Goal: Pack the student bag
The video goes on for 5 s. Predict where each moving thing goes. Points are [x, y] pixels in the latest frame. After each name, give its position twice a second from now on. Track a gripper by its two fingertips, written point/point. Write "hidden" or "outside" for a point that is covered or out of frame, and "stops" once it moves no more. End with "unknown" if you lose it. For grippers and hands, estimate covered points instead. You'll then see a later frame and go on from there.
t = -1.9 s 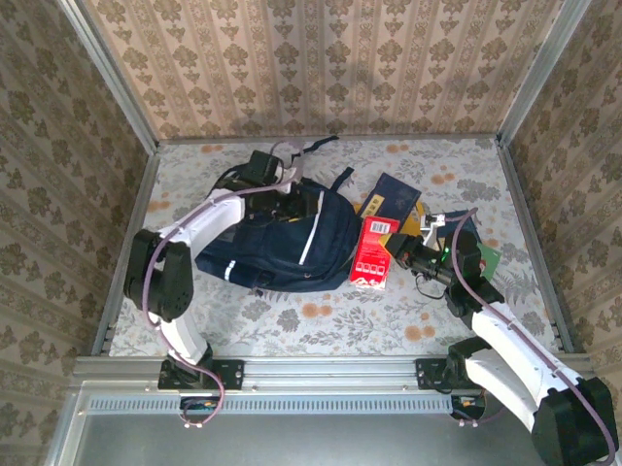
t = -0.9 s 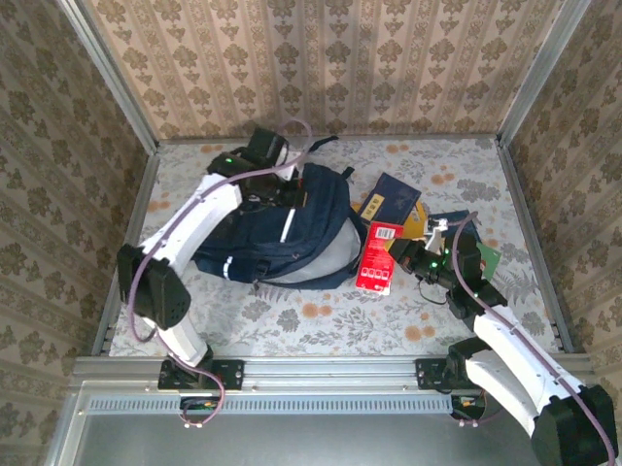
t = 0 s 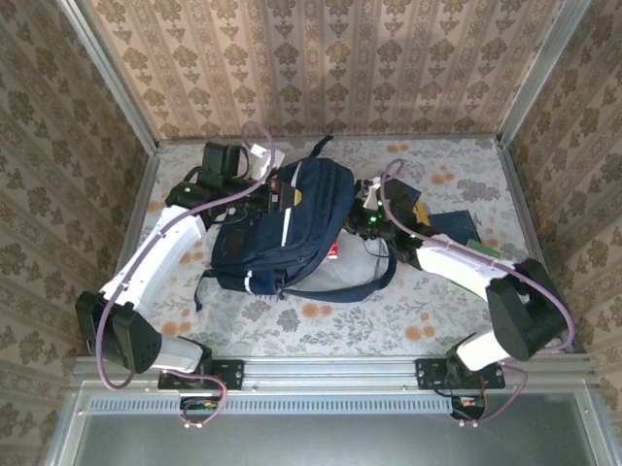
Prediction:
navy backpack: [296, 233] [294, 228] [284, 227] [275, 226] [262, 228] [249, 233] stops
navy book with yellow label: [389, 204] [389, 204] [389, 204] [389, 204] [387, 206] [385, 210] [386, 215] [389, 256] [391, 275] stops
left gripper: [301, 195]/[300, 199] [300, 188]/[299, 192] [290, 188]/[289, 192] [279, 187]/[279, 191] [276, 188]/[275, 193] [277, 191]/[276, 196] [282, 188]/[281, 199] [310, 199]/[308, 209] [356, 229]/[351, 239] [382, 249]/[374, 259] [389, 254]/[379, 264]
right gripper: [338, 217]/[340, 224] [302, 216]/[304, 222] [323, 210]/[324, 218] [344, 205]/[343, 214] [363, 204]/[363, 211] [378, 205]/[382, 209] [379, 214]/[383, 217] [383, 244]/[386, 249] [400, 263]/[405, 273] [408, 269]/[416, 284] [405, 270]/[416, 286]

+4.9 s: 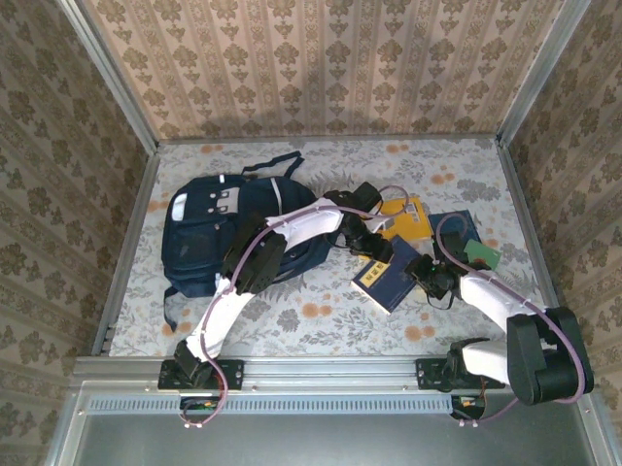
navy book with yellow label: [389, 274] [389, 275] [370, 243] [372, 226] [372, 228] [373, 231] [366, 232] [354, 216] [350, 201] [352, 192] [362, 202]
left gripper: [391, 254]/[379, 264] [386, 253]/[378, 265] [362, 228]/[357, 235] [359, 216]/[355, 223] [356, 216]/[352, 225] [348, 213]/[340, 225] [354, 221]/[349, 229] [344, 210]/[341, 216] [339, 199]/[337, 205] [342, 192]/[339, 199] [325, 189]/[322, 198]
right gripper: [405, 270]/[416, 286] [405, 270]/[415, 285] [391, 244]/[404, 261] [376, 231]/[394, 255] [375, 227]/[390, 246] [377, 228]/[388, 243] [370, 229]/[379, 239] [364, 230]/[374, 246] [360, 224]/[369, 242] [357, 213]/[363, 229] [365, 222]/[369, 234]

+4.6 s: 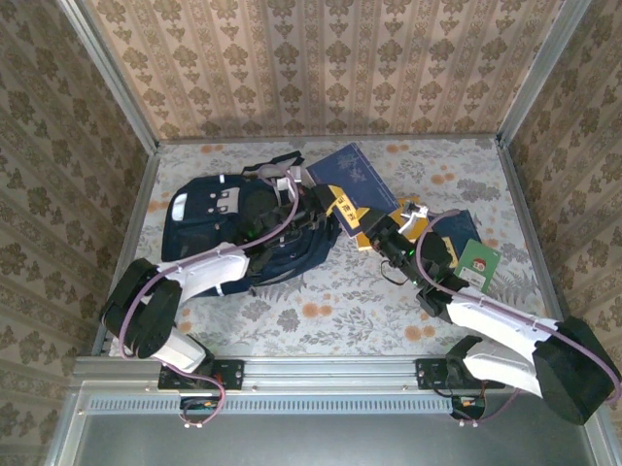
navy backpack: [249, 235] [249, 235] [249, 235] [249, 235] [261, 238] [275, 241] [280, 243] [284, 243] [287, 241] [286, 237] [278, 233]
navy book with yellow label: [353, 189] [366, 206] [378, 223] [381, 229] [383, 230] [383, 230] [359, 243] [335, 240] hidden hidden hidden
left gripper: [342, 190]/[339, 197] [318, 189]/[315, 198] [294, 188]/[291, 199] [294, 196]/[291, 207] [293, 201]/[291, 209] [290, 205]/[289, 210] [289, 202]/[289, 206] [292, 198]/[291, 202] [293, 194]/[292, 198] [289, 189]/[289, 193] [278, 184]/[278, 188]
right gripper: [357, 211]/[362, 225] [368, 226]/[372, 237] [380, 241]/[382, 249] [382, 246]/[384, 254] [385, 247]/[387, 254] [387, 248]/[388, 255] [365, 252]/[367, 258] [340, 245]/[342, 251] [313, 233]/[316, 240] [298, 225]/[299, 233] [300, 221]/[300, 233]

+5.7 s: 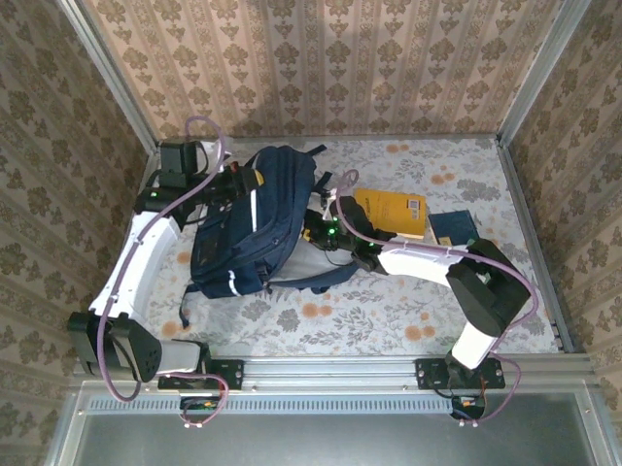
navy backpack: [267, 226] [250, 228] [228, 240] stops
dark teal-blue book: [458, 242] [458, 242] [458, 242] [455, 238] [450, 234] stops
small green book: [475, 268] [475, 268] [475, 268] [471, 265] [456, 264] [403, 274] [373, 281] [373, 281] [368, 289] [352, 302] [352, 302]
left gripper: [262, 177]/[262, 182] [246, 178]/[247, 183] [260, 183]/[261, 191] [278, 185]/[278, 194] [293, 185]/[292, 197] [298, 191]/[296, 202] [316, 207]/[311, 219] [319, 217]/[314, 230] [320, 233]/[311, 247] [325, 265]/[311, 278] [328, 286]/[319, 296]
right gripper: [302, 216]/[300, 234] [318, 222]/[316, 233] [378, 223]/[376, 231] [415, 232]/[419, 245] [431, 241]/[441, 257] [377, 256]/[390, 268] [356, 258]/[368, 271] [365, 250]/[377, 262] [368, 261]/[385, 276] [360, 290]/[379, 306] [362, 296]/[379, 309]

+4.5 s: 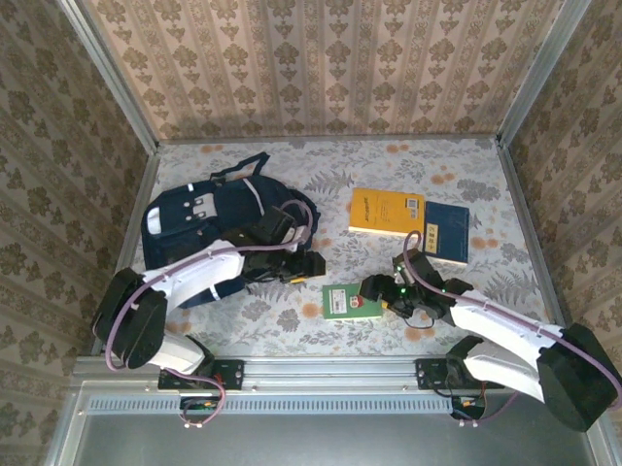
navy backpack: [228, 240] [228, 240] [228, 240] [228, 240] [228, 240] [228, 240] [228, 240] [228, 240] [228, 240] [235, 238] [257, 236]
small green book: [352, 302] [352, 302] [349, 301] [349, 302] [348, 299] [357, 281] [360, 271] [369, 269] [373, 270] [375, 273] [380, 267]
left gripper: [325, 265]/[311, 278] [328, 286]/[319, 296] [333, 291]/[324, 299] [334, 293]/[326, 300] [334, 291]/[326, 298] [329, 260]/[319, 270] [314, 230]/[303, 242] [278, 190]/[271, 202] [275, 187]/[264, 200] [279, 198]/[273, 205] [288, 196]/[285, 200]
right gripper: [360, 290]/[379, 306] [362, 296]/[379, 309] [359, 294]/[375, 309] [352, 292]/[363, 306] [348, 289]/[356, 300] [355, 273]/[359, 280] [358, 264]/[362, 271] [365, 262]/[368, 269] [370, 262]/[372, 269] [373, 265]/[376, 272] [378, 260]/[381, 267]

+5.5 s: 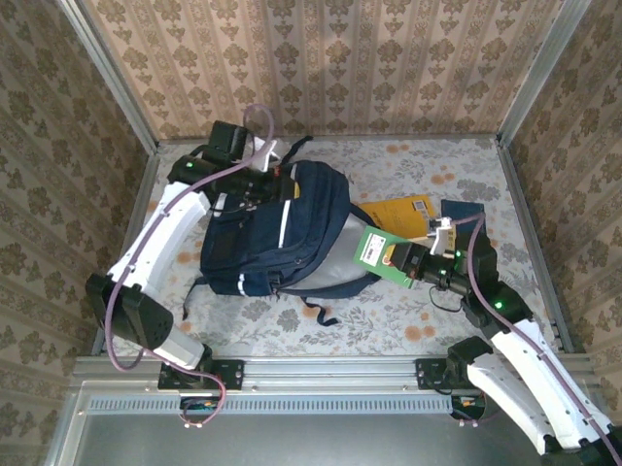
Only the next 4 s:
navy backpack: [284, 233] [298, 237] [300, 238] [302, 237] [301, 233] [299, 232] [298, 232] [291, 230] [267, 229]
small green book: [386, 257] [361, 257] [332, 235] hidden hidden hidden hidden hidden hidden
left gripper: [298, 188]/[298, 193] [301, 188]/[299, 193] [302, 188]/[300, 192] [302, 187]/[300, 191] [299, 183]/[297, 188] [295, 181]/[293, 185] [290, 181]/[288, 185] [285, 181]/[284, 186] [266, 183]/[266, 188]
right gripper: [385, 252]/[388, 259] [360, 251]/[363, 258] [334, 228]/[337, 235] [311, 226]/[313, 233] [293, 228]/[294, 237] [296, 229]/[296, 242] [308, 230]/[307, 246] [330, 229]/[328, 245] [367, 217]/[365, 229]

